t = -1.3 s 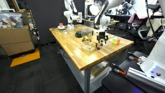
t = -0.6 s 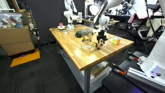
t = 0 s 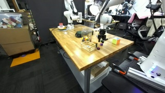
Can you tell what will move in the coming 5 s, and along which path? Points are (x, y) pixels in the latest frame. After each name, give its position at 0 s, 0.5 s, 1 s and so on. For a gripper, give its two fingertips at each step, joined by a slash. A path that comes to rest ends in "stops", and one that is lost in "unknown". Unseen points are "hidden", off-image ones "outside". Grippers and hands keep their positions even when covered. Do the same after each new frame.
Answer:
purple block: (102, 44) (102, 44) (102, 44) (102, 44) (100, 41) (96, 35) (92, 30) (91, 29) (91, 29) (89, 27) (83, 26)
gripper: (103, 43)/(99, 42) (104, 44)/(100, 43) (103, 45)/(101, 44) (102, 45)/(101, 44) (101, 42)/(100, 41) (97, 36)/(96, 35) (92, 28)/(90, 28) (92, 28)/(90, 28) (92, 30)/(90, 29) (91, 27)/(89, 26) (84, 26)/(82, 26)

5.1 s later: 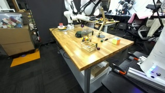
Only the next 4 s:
purple block: (82, 26) (82, 26) (83, 27) (84, 27) (86, 26) (92, 26) (95, 26) (93, 26) (89, 26)
gripper: (83, 26)/(81, 26) (83, 27)/(82, 27) (83, 27)/(81, 27) (84, 27)/(82, 27) (85, 27)/(83, 27) (94, 25)/(92, 25) (97, 26)/(95, 26) (93, 26)/(91, 26) (90, 27)/(88, 26)

